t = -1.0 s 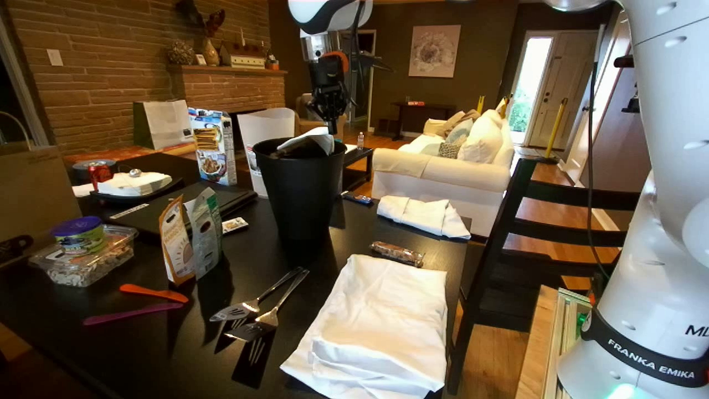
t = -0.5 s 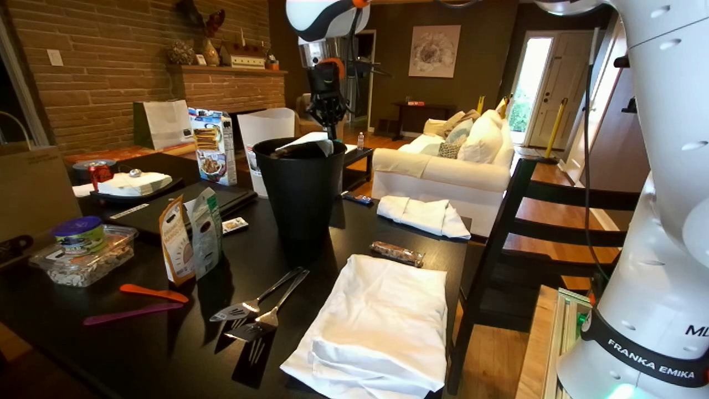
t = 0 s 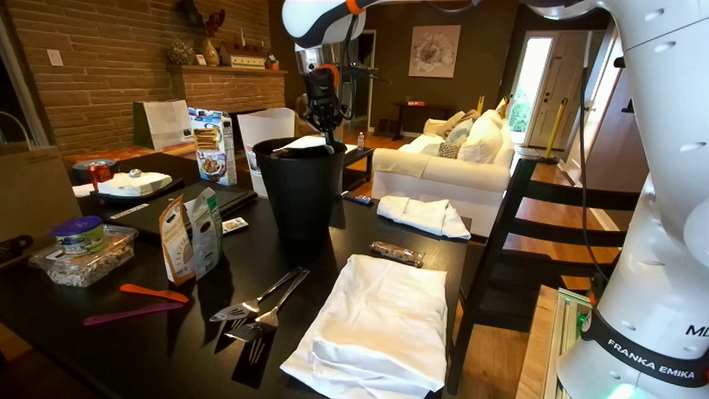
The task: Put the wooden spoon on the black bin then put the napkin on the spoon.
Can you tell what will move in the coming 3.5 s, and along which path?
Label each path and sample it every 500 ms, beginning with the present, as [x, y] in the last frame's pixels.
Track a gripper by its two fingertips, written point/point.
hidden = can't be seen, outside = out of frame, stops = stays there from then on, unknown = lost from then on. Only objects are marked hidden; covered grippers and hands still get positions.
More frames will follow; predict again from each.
gripper: [332, 143]/[331, 144] [330, 144]/[329, 144] [333, 145]/[323, 148] [338, 140]/[313, 146] [337, 133]/[308, 140] [332, 117]/[306, 123] [326, 94]/[302, 97] [324, 77]/[300, 78]

